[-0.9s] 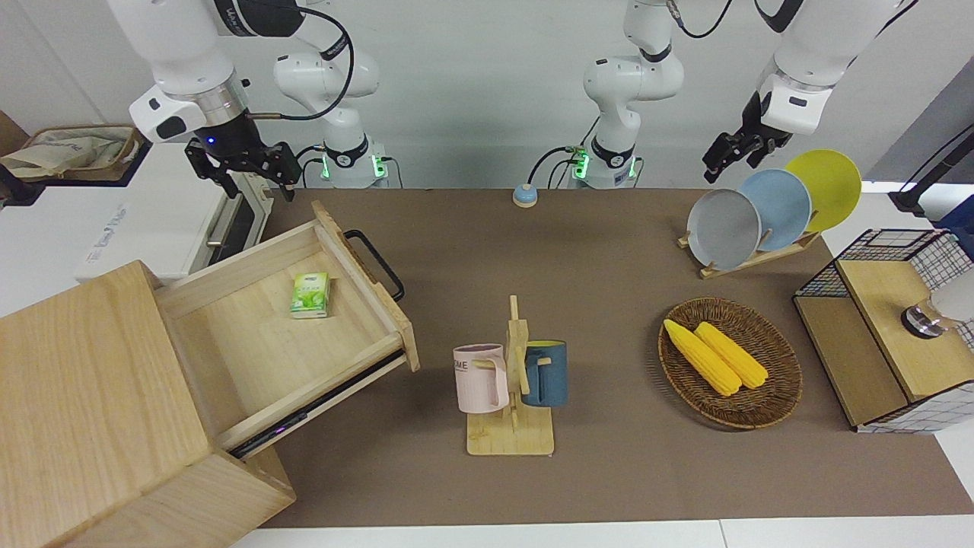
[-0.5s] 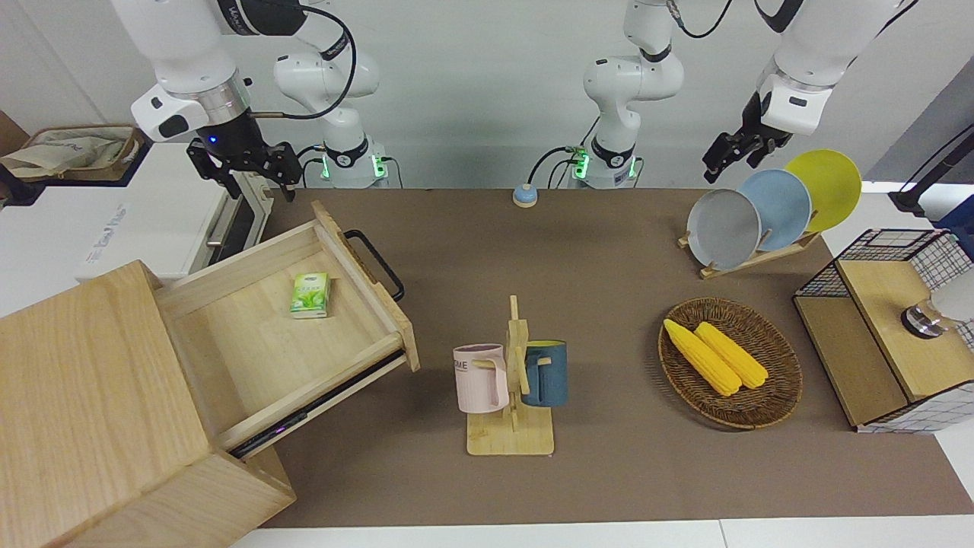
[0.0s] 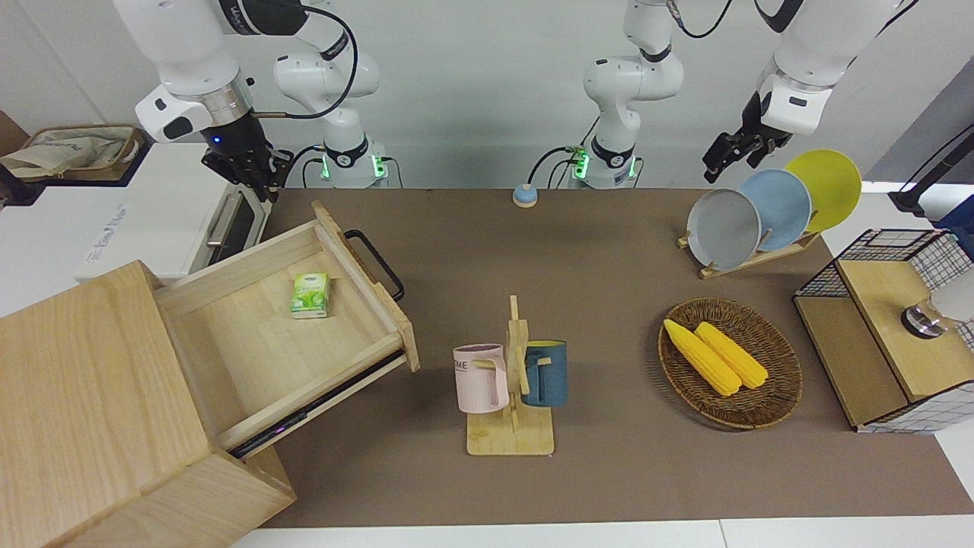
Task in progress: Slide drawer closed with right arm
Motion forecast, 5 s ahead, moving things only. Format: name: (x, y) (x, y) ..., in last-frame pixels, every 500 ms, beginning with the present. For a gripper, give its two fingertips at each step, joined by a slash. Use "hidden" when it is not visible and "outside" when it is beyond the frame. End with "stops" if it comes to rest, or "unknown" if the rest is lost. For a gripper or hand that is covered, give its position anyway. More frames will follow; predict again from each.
wooden drawer with black handle: (280, 326) (280, 326) (280, 326) (280, 326) (280, 326) (280, 326) (280, 326) (280, 326) (280, 326) (268, 333) (224, 357)
small green box: (310, 295) (310, 295) (310, 295) (310, 295) (310, 295) (310, 295) (310, 295) (310, 295) (310, 295) (297, 302) (253, 323)
robot's right gripper: (266, 199)/(276, 200) (305, 187)/(306, 187) (349, 179)/(349, 180) (404, 183)/(404, 183) (427, 200)/(427, 200) (432, 216)/(432, 216) (415, 239)/(415, 239) (417, 257)/(417, 257) (404, 278)/(404, 278) (391, 287)/(391, 287) (348, 310)/(348, 311)

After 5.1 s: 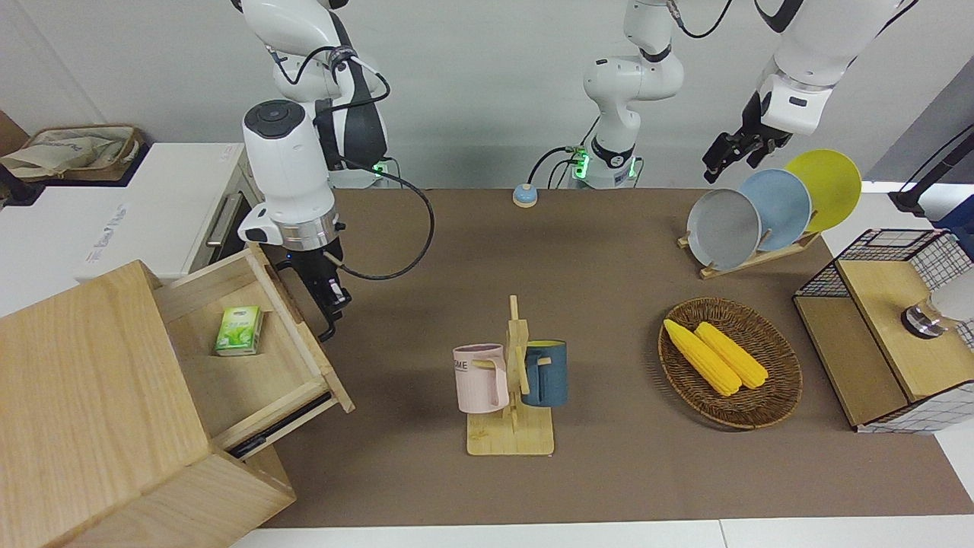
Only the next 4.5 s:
wooden drawer with black handle: (210, 364) (171, 385) (129, 409) (120, 414) (115, 417) stops
small green box: (239, 330) (200, 350) hidden hidden hidden hidden hidden hidden hidden hidden
robot's right gripper: (337, 318)/(337, 319) (300, 335)/(300, 336) (252, 348)/(252, 348) (236, 356)/(236, 356) (235, 356)/(235, 357) (244, 349)/(246, 351) (293, 315)/(305, 322) (280, 265)/(326, 278) (266, 206)/(320, 210) (260, 187)/(316, 189)

